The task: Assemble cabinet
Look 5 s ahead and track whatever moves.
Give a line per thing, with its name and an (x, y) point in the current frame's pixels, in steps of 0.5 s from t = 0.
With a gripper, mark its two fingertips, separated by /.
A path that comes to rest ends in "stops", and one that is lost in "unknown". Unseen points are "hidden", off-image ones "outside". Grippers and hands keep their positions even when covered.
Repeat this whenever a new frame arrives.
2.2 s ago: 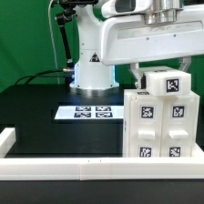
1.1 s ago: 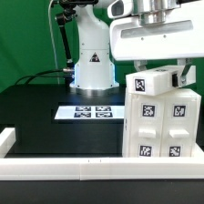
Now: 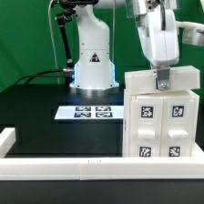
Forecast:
gripper: (159, 84)/(163, 89) (164, 83)/(161, 90) (168, 72)/(168, 77) (168, 68)/(174, 71) (160, 69)/(191, 68) (157, 66)/(202, 60) (153, 68)/(202, 59) (153, 69)/(194, 60) (154, 75)/(181, 67) (149, 85)/(170, 76) (151, 85)/(166, 78)

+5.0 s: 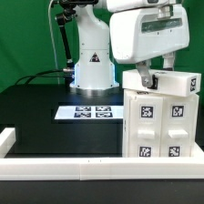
white cabinet top block: (162, 82) (162, 82) (162, 82) (161, 82) (158, 82) (157, 81) (159, 81) (160, 80) (157, 81) (154, 82) (152, 83)
white cabinet body with doors: (160, 127) (160, 127) (160, 127) (159, 127) (158, 126) (155, 125) (155, 125) (154, 125) (152, 125) (150, 125) (149, 126)
gripper: (151, 85)/(166, 78) (148, 85)/(169, 78) (145, 84)/(174, 79) (144, 83)/(176, 79) (146, 81)/(176, 80) (148, 80)/(172, 81) (152, 79)/(167, 81) (161, 79)/(164, 84) (165, 77)/(163, 84) (168, 62)/(168, 66) (162, 66)/(185, 67)

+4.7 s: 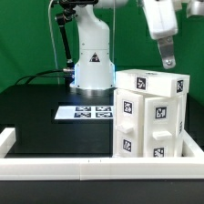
white cabinet body with doors: (149, 126) (149, 126) (149, 126) (149, 126) (149, 126) (149, 126) (150, 125) (150, 125) (151, 125) (152, 125) (153, 124)
gripper: (166, 64)/(170, 67) (157, 67)/(190, 66) (150, 69)/(197, 64) (147, 70)/(193, 64) (145, 73)/(181, 67) (140, 82)/(172, 74) (143, 84)/(166, 78) (141, 84)/(167, 79) (139, 83)/(171, 79) (139, 82)/(171, 80) (141, 81)/(168, 81)

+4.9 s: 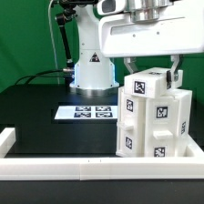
white cabinet top block: (154, 82) (156, 82) (159, 82) (159, 82) (157, 82) (156, 83) stops
gripper: (139, 81)/(169, 81) (144, 80)/(165, 82) (151, 78)/(160, 81) (153, 77)/(159, 82) (157, 67)/(165, 70) (155, 67)/(170, 68) (148, 66)/(186, 63) (144, 67)/(190, 61) (142, 68)/(186, 61) (145, 68)/(179, 61) (152, 70)/(165, 63)

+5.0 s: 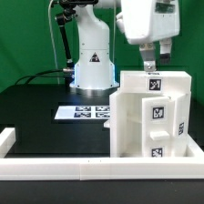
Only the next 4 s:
gripper: (152, 70)/(165, 63) (154, 77)/(152, 71) (147, 86)/(148, 79) (146, 85)/(148, 80) (138, 85)/(152, 80) (135, 84)/(156, 79) (133, 83)/(162, 80) (131, 83)/(169, 80) (133, 66)/(177, 63)

